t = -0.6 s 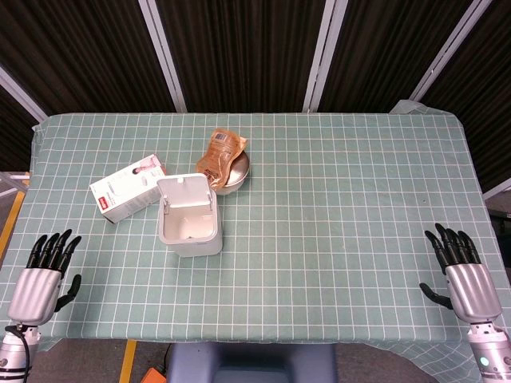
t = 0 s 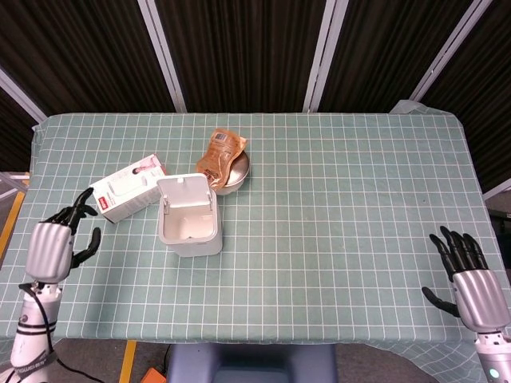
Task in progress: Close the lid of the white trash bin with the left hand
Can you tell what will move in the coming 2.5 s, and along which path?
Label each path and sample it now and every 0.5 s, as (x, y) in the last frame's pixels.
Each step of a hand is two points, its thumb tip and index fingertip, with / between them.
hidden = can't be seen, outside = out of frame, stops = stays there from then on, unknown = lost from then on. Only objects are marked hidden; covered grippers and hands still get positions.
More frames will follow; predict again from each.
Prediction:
left robot hand: (97, 229)/(91, 190) (144, 198)/(149, 171) (174, 200)/(183, 175) (178, 225)/(191, 202) (174, 245)/(190, 219) (172, 246)/(188, 215)

